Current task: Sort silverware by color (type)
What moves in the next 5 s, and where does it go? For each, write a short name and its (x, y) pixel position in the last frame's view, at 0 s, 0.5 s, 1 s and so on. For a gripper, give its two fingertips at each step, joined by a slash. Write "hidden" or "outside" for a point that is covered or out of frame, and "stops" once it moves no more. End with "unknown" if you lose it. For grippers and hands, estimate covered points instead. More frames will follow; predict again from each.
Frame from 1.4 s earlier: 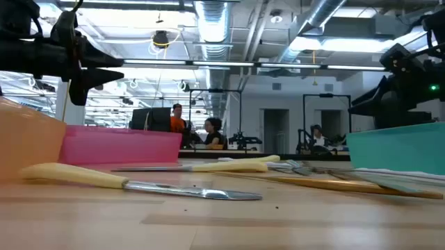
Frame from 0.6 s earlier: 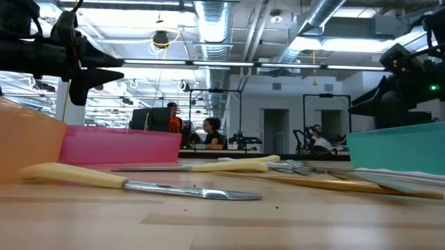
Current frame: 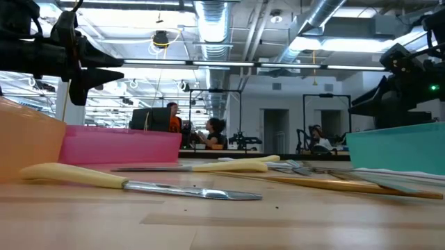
robot's right gripper: (348, 113)/(352, 104) (348, 113)/(352, 104) (348, 113)/(352, 104) (348, 113)/(352, 104) (347, 112)/(351, 104) (347, 112)/(351, 103) (348, 112)/(353, 104) (349, 113)/(354, 104) (344, 107)/(351, 105) (337, 96)/(344, 107) (333, 87)/(339, 99)

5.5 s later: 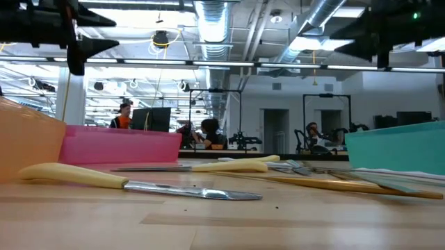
cream-handled knife: (246, 161) (246, 161) (246, 161) (246, 161) (246, 161) (246, 161) (248, 161) (249, 162) (248, 150) (264, 119) (316, 87)
robot's left gripper: (119, 40)/(118, 23) (112, 6)/outside outside outside (135, 0)/outside (135, 4)/outside (135, 4)/outside (135, 4)/outside (136, 4)/outside (136, 6)/outside (136, 10)/outside
robot's right gripper: (327, 37)/(332, 50) (313, 4)/(317, 18) (279, 9)/(284, 18) (254, 62)/(257, 66) (234, 116)/(233, 114) (242, 160)/(240, 154) (248, 167)/(245, 161) (252, 176)/(250, 172) (243, 160)/(244, 159) (248, 108)/(252, 109) (309, 75)/(314, 75)

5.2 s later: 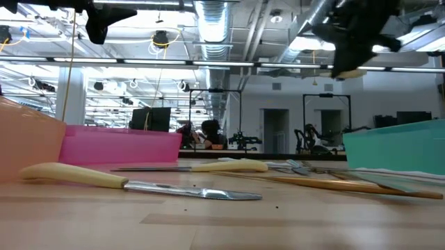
cream-handled knife: (337, 74) (391, 90) hidden hidden hidden hidden hidden hidden hidden hidden hidden
robot's left gripper: (136, 11)/outside (136, 12)/outside (136, 12)/outside (135, 13)/outside (136, 15)/outside (136, 16)/outside (135, 17)/outside (136, 17)/outside (136, 17)/outside (135, 17)/outside (135, 21)/outside
robot's right gripper: (333, 77)/(338, 77) (381, 93)/(389, 91) (437, 107)/outside outside outside outside outside (390, 101)/(405, 105) (318, 56)/(326, 65) (251, 50)/(255, 58) (258, 136)/(257, 135)

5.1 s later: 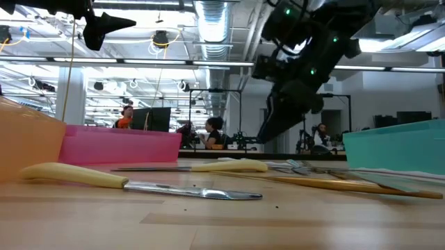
silver metal utensil: (270, 165) (272, 163) (274, 165) (276, 149) (272, 109) (255, 66) (239, 23) (182, 10) (97, 17) (13, 24) hidden
robot's left gripper: (135, 21)/outside (135, 25)/(134, 2) (135, 26)/(134, 3) (134, 26)/(134, 2) (135, 25)/(134, 2) (135, 26)/(134, 2) (135, 20)/outside (136, 5)/outside outside outside outside
robot's right gripper: (261, 145)/(259, 143) (271, 179)/(266, 174) (271, 179)/(270, 178) (264, 151)/(264, 151) (236, 103)/(237, 103) (207, 33)/(208, 35) outside outside outside outside outside

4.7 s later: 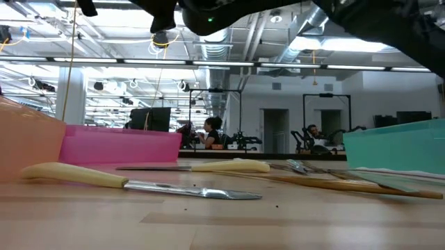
silver metal utensil: hidden hidden (33, 28) (37, 28) (28, 25) (10, 21) hidden hidden (1, 29) (3, 59) (5, 71)
robot's right gripper: outside outside outside outside outside outside outside outside outside outside/(0, 65) outside/(3, 78)

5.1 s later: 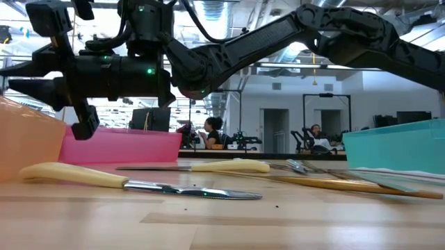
silver metal utensil: (5, 74) (6, 70) (15, 73) (8, 71) hidden hidden hidden hidden hidden hidden hidden
robot's left gripper: outside outside outside outside outside outside outside outside outside outside (124, 1)/outside
robot's right gripper: outside/(3, 79) outside/(3, 73) outside/(4, 78) outside/(5, 68) outside/(22, 84) (14, 75)/(36, 88) (50, 68)/(67, 78) (158, 129)/(165, 130) (228, 115)/(227, 115) (264, 48)/(262, 52) (293, 69)/(299, 74)

